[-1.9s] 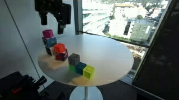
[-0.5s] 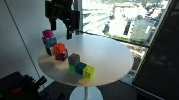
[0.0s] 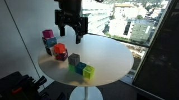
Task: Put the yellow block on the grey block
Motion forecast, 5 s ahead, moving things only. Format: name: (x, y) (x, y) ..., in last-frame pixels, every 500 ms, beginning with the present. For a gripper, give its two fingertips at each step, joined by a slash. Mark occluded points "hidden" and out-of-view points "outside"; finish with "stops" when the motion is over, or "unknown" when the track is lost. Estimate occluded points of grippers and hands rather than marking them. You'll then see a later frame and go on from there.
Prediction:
gripper: (77, 44)/(63, 37) (84, 48)/(70, 42) (85, 50)/(71, 44) (85, 53)/(71, 47) (91, 59)/(77, 52) (92, 68)/(78, 59) (93, 73)/(79, 65) (94, 75)/(79, 68) (93, 77)/(79, 69) (93, 82)/(79, 74) (95, 84)/(81, 77)

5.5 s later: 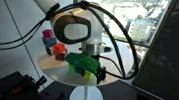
yellow block: (89, 72) (89, 72) (90, 71) (92, 69) (92, 68) (93, 67) stops
gripper: (98, 83)/(84, 76) (99, 83)/(86, 75) (100, 81)/(88, 74) (104, 79)/(91, 72) (105, 77)/(93, 71) (106, 76)/(95, 69) (107, 72)/(95, 66) (106, 68)/(94, 62) (103, 65)/(91, 60) stops

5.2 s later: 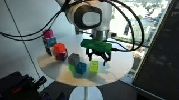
yellow block: (94, 66) (94, 66) (94, 66) (94, 66) (94, 66) (95, 66) (95, 66) (96, 61) (96, 56) (92, 50) (86, 45)
gripper: (104, 65)/(91, 61) (103, 64)/(91, 61) (103, 64)/(91, 60) (102, 64)/(90, 61) (102, 65)/(90, 62) (101, 67)/(90, 64) (99, 67)/(92, 65) (102, 63)/(95, 61) (100, 57)/(93, 55) (96, 50)/(89, 48) (89, 45)/(82, 43)

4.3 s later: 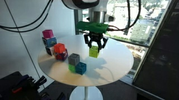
yellow block: (94, 52) (88, 45) (82, 46) (77, 48) (75, 49) (74, 50) (74, 50) (73, 51) (73, 52) stops
gripper: (98, 52)/(91, 50) (92, 46)/(85, 44) (85, 46)/(78, 44) (80, 49)/(73, 47) (78, 50)/(71, 49) (78, 51)/(71, 50) (77, 51)/(70, 50) (77, 51)/(70, 50) (77, 52)/(70, 50) (79, 52)/(68, 49) (80, 52)/(68, 49)

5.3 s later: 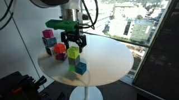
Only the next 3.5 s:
gripper: (80, 53)/(68, 49) (80, 53)/(68, 49) (80, 52)/(68, 49) (81, 48)/(69, 45) (78, 42)/(66, 39) (76, 34)/(63, 32) (73, 29)/(61, 27) (68, 24)/(56, 22)

